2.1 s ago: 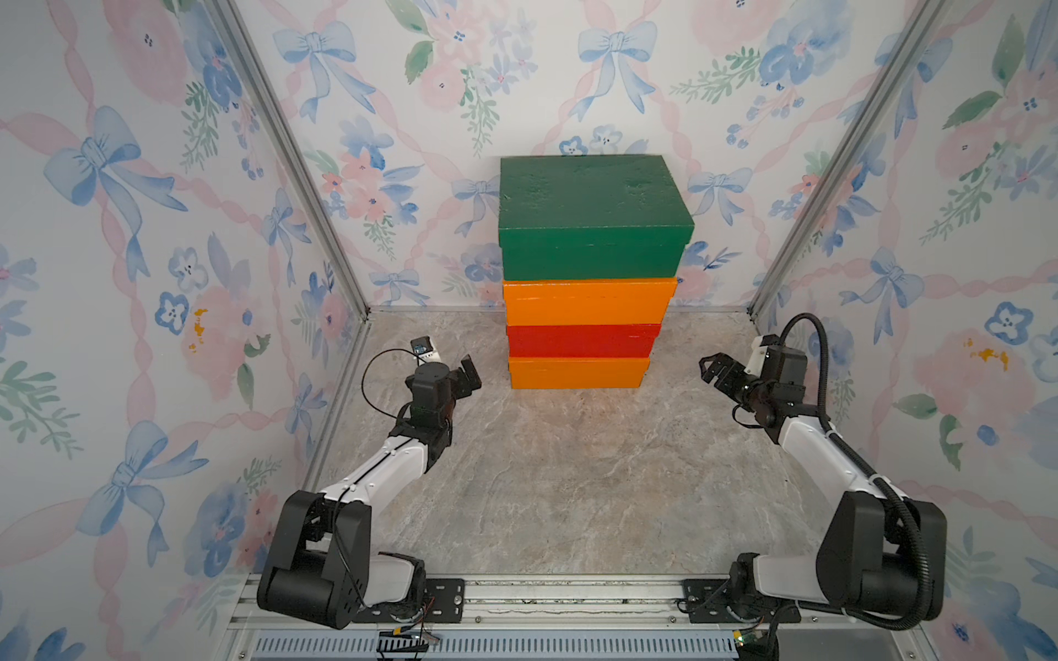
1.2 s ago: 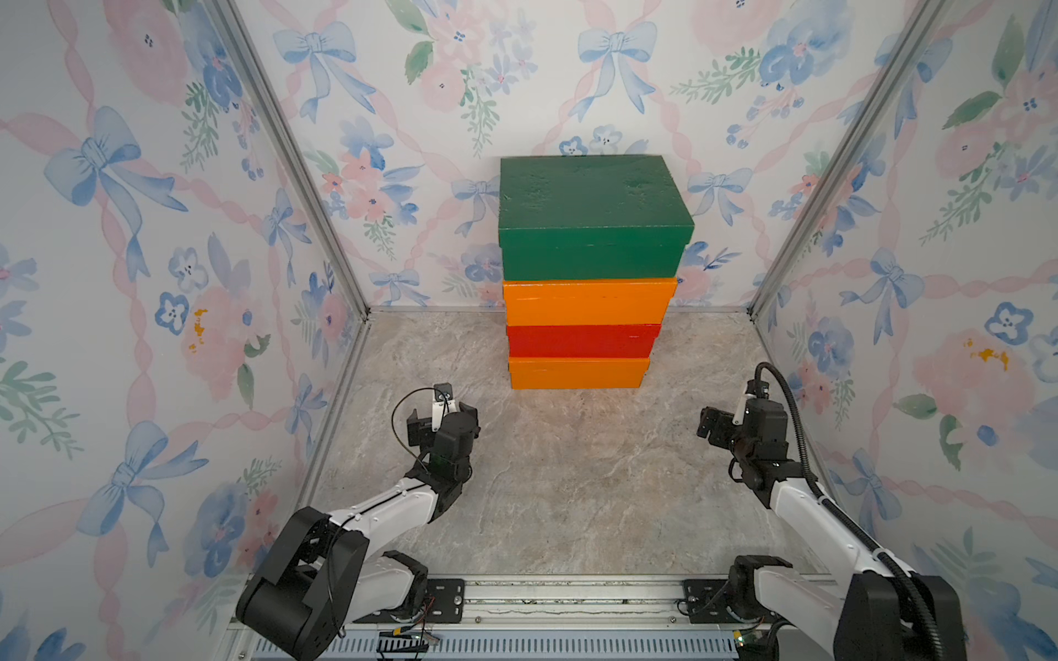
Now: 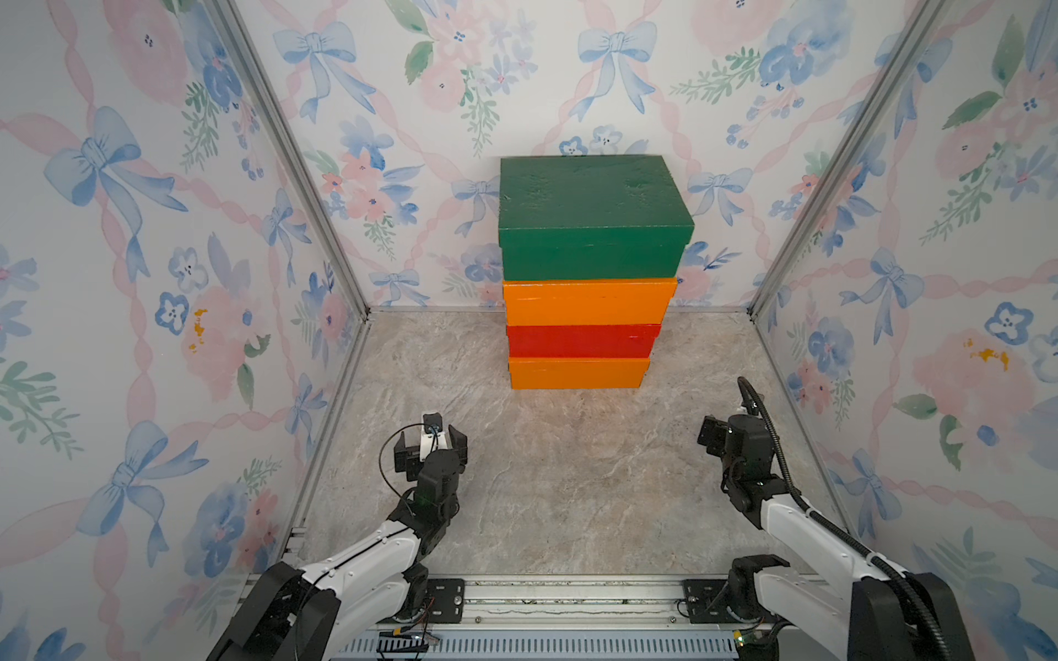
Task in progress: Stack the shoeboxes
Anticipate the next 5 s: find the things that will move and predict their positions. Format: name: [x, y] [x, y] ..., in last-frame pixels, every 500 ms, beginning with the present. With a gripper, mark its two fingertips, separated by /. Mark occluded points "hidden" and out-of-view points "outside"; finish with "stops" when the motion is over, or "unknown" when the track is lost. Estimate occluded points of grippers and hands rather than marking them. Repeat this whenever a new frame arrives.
robot's left gripper: [404, 433]/[449, 427] [408, 425]/[453, 421] [412, 415]/[457, 413] [414, 409]/[459, 407] [410, 418]/[454, 416] [415, 417]/[459, 417] [411, 395]/[454, 394] stops
robot's right gripper: [712, 418]/[757, 430] [705, 410]/[750, 420] [699, 403]/[743, 411] [691, 408]/[734, 413] [690, 400]/[734, 405] [685, 400]/[728, 404] [691, 394]/[732, 400] [691, 395]/[732, 401] [691, 395]/[732, 401] [684, 397]/[724, 400] [680, 398]/[719, 400]

